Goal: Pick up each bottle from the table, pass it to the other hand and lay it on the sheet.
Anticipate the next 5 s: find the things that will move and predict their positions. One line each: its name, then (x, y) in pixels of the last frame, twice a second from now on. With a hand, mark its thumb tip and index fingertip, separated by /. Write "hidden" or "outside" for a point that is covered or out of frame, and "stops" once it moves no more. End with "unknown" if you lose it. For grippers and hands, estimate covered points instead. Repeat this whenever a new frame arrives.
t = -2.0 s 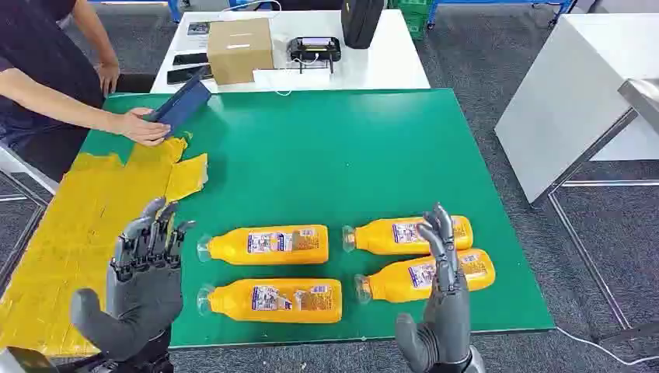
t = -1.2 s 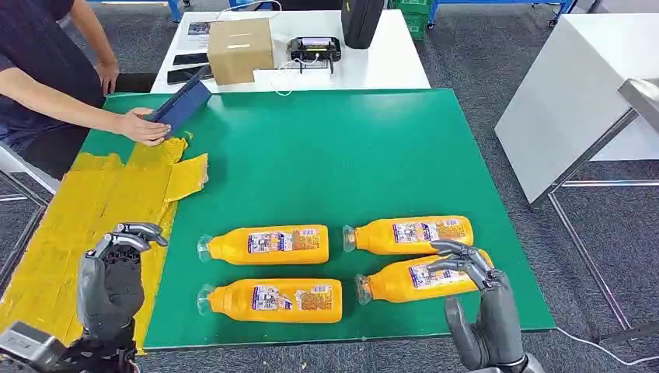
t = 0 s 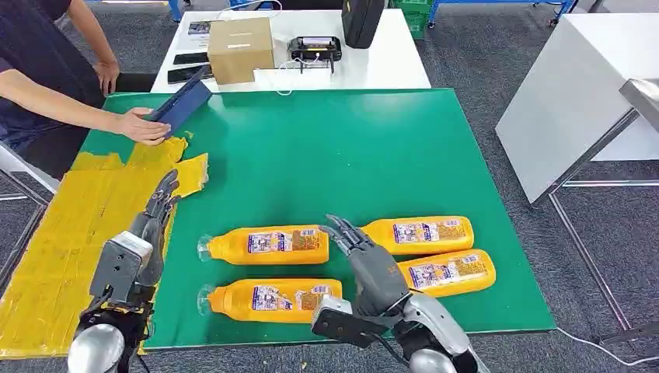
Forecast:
orange juice bottle: (273, 300) (273, 300) (273, 300) (273, 300) (273, 294) (281, 290) (292, 277) (294, 253) (297, 229) (299, 234) (247, 270)
left robot hand: (140, 218)/(174, 172) (154, 213)/(189, 167) (163, 208)/(198, 162) (171, 203)/(206, 157) (172, 192)/(205, 149) (157, 188)/(186, 143) (131, 196)/(155, 149) (118, 210)/(137, 162) (104, 225)/(118, 175) (177, 307)/(206, 200) (228, 294)/(229, 205)
right robot hand: (345, 304)/(320, 228) (309, 307)/(293, 252) (299, 318)/(283, 269) (288, 330)/(272, 285) (300, 318)/(271, 277) (305, 312)/(280, 272) (309, 306)/(300, 260) (310, 299)/(316, 242) (310, 292)/(332, 224) (314, 293)/(328, 225) (279, 320)/(277, 248)

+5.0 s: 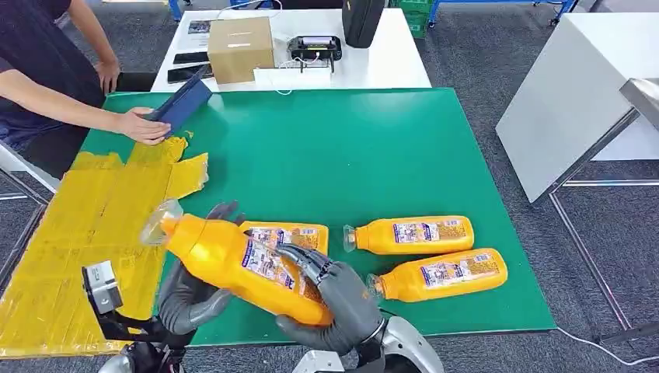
orange juice bottle: (247, 270) (225, 272) (211, 258) (183, 238) (138, 241) (145, 258) (150, 265) (147, 266) (36, 206) (93, 110) (133, 114)
orange juice bottle: (268, 241) (268, 241) (268, 241) (268, 241) (268, 241) (268, 237) (267, 240) (268, 236) (267, 239) (258, 244) (269, 227)
left robot hand: (228, 294)/(229, 205) (222, 294)/(216, 223) (236, 281)/(215, 222) (195, 269)/(187, 207) (152, 266)/(160, 212) (157, 274)/(174, 223) (162, 271)/(193, 222) (154, 229)/(194, 177) (116, 225)/(181, 154) (113, 225)/(185, 141) (107, 223)/(171, 141)
right robot hand: (279, 320)/(277, 248) (263, 326)/(255, 253) (280, 315)/(282, 238) (328, 266)/(348, 196) (352, 237)/(364, 174) (335, 226)/(341, 168) (303, 235)/(303, 182) (302, 265)/(297, 210) (299, 266)/(295, 218) (283, 266)/(278, 226) (289, 256)/(290, 215)
human hand on the left: (152, 109)/(170, 126) (152, 109)/(170, 126) (152, 109)/(170, 126) (152, 109)/(170, 126) (152, 109)/(170, 126) (152, 108)/(170, 126) (119, 151)/(125, 173) (107, 243)/(74, 278) (15, 196)/(31, 218) (108, 134)/(130, 157) (120, 139)/(132, 165)
human hand on the right: (99, 86)/(105, 95) (99, 86)/(105, 95) (99, 86)/(105, 95) (99, 86)/(105, 95) (99, 86)/(105, 95) (97, 83)/(103, 94) (94, 77)/(101, 93) (91, 74)/(101, 97) (91, 74)/(101, 95) (95, 78)/(103, 93) outside

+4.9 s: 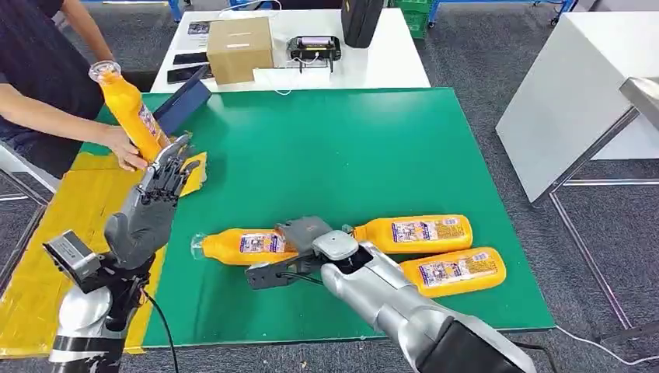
orange juice bottle: (258, 246) (312, 151) (295, 146) (219, 190) (144, 233) (133, 245) (139, 249) (144, 252) (140, 266) (135, 280) (132, 293)
left robot hand: (114, 218)/(186, 137) (78, 239)/(110, 159) (151, 248)/(136, 162) (163, 260)/(151, 175) (175, 272)/(167, 188) (173, 276)/(166, 200) (168, 278)/(161, 212) (163, 280)/(157, 225) (165, 294)/(158, 238) (166, 307)/(160, 251) (170, 315)/(161, 261)
right robot hand: (283, 267)/(278, 227) (311, 214)/(338, 170) (303, 217)/(329, 157) (263, 250)/(267, 183) (224, 282)/(204, 209) (242, 286)/(225, 209) (274, 282)/(268, 203) (306, 278)/(310, 197) (318, 282)/(322, 200) (331, 286)/(333, 204) (352, 296)/(355, 217)
human hand on the left: (130, 137)/(146, 165) (80, 146)/(76, 167) stops

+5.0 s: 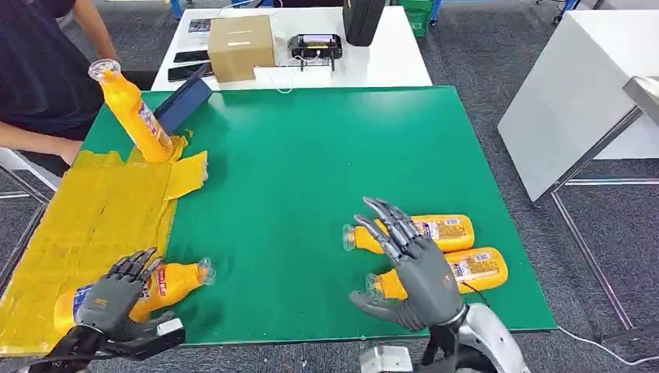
orange juice bottle: (132, 293) (131, 288) (123, 279) (64, 161) (72, 111) (103, 113) (104, 114) (106, 115) (107, 116) (107, 117) (101, 117)
orange juice bottle: (440, 275) (440, 275) (440, 275) (440, 275) (440, 275) (440, 275) (439, 275) (439, 277) (442, 284) (450, 304) (430, 277)
left robot hand: (170, 315)/(161, 261) (141, 289)/(127, 232) (41, 278)/(78, 225) (25, 271)/(74, 215) (21, 268)/(73, 211) (14, 263)/(68, 205) (14, 256)/(71, 198) (33, 233)/(88, 182) (45, 224)/(99, 176) (54, 213)/(108, 167) (56, 231)/(105, 182)
right robot hand: (352, 296)/(355, 217) (392, 322)/(398, 245) (440, 328)/(440, 253) (460, 309)/(455, 240) (465, 301)/(454, 238) (469, 300)/(456, 247) (472, 298)/(460, 250) (472, 293)/(459, 249) (475, 301)/(457, 256) (478, 326)/(459, 273) (456, 305)/(449, 260)
human hand on the left: (81, 146)/(76, 166) (44, 171)/(46, 192) (60, 229)/(49, 268) (37, 145)/(67, 181) (85, 136)/(106, 156) (106, 143)/(116, 158) (83, 136)/(78, 149) (83, 151)/(80, 166) (84, 151)/(80, 168) (83, 152)/(79, 169) (78, 154)/(74, 171)

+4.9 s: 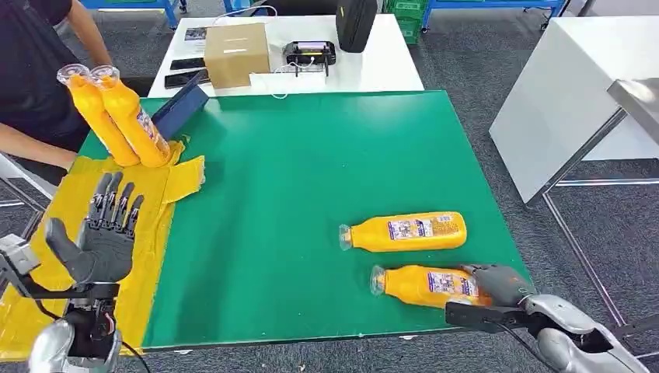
orange juice bottle: (443, 286) (379, 237) (350, 201) (286, 231) (231, 256) (214, 264) (201, 272) (206, 265) (200, 252) (164, 251) (138, 273)
left robot hand: (54, 222)/(107, 175) (68, 270)/(99, 209) (171, 276)/(160, 194) (189, 282)/(174, 191) (204, 289)/(186, 194) (203, 300)/(183, 213) (205, 310)/(182, 229) (221, 300)/(198, 224) (220, 281)/(197, 216) (189, 277)/(175, 224) (168, 297)/(169, 248)
right robot hand: (474, 309)/(460, 268) (383, 287)/(406, 231) (350, 253)/(379, 198) (311, 278)/(318, 215) (278, 298)/(266, 230) (268, 304)/(250, 235) (259, 308)/(237, 239) (263, 316)/(242, 240) (280, 326)/(266, 242) (333, 301)/(328, 225) (380, 255)/(381, 190)

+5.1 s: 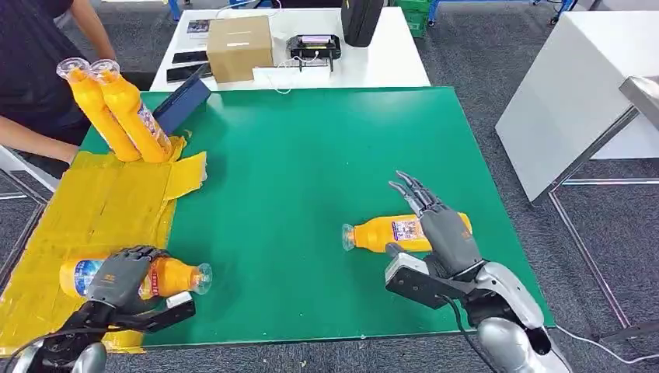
orange juice bottle: (134, 277) (139, 261) (137, 264) (124, 254) (21, 136) (50, 125) (73, 115) stops
orange juice bottle: (410, 233) (410, 233) (410, 233) (411, 233) (433, 233) (440, 235) (445, 238) (448, 244) (450, 247) (457, 255) (467, 267)
left robot hand: (165, 301)/(168, 252) (165, 299)/(175, 236) (203, 262)/(192, 200) (169, 238)/(173, 165) (163, 238)/(166, 164) (159, 240)/(161, 167) (155, 243)/(157, 171) (151, 248)/(153, 176) (147, 250)/(151, 178) (146, 238)/(152, 168) (156, 225)/(164, 158)
right robot hand: (388, 247)/(390, 183) (386, 244)/(396, 178) (399, 247)/(404, 189) (407, 253)/(406, 216) (427, 258)/(425, 217) (435, 259)/(432, 219) (442, 262)/(440, 220) (449, 267)/(451, 220) (455, 271)/(456, 223) (465, 280)/(462, 236) (481, 292)/(480, 251)
human hand on the left: (79, 149)/(75, 166) (78, 148)/(73, 166) (78, 202)/(55, 225) (91, 225)/(72, 271) (41, 126)/(70, 161) (51, 126)/(65, 154) (62, 129)/(62, 150) (72, 142)/(68, 161) (78, 149)/(72, 167) stops

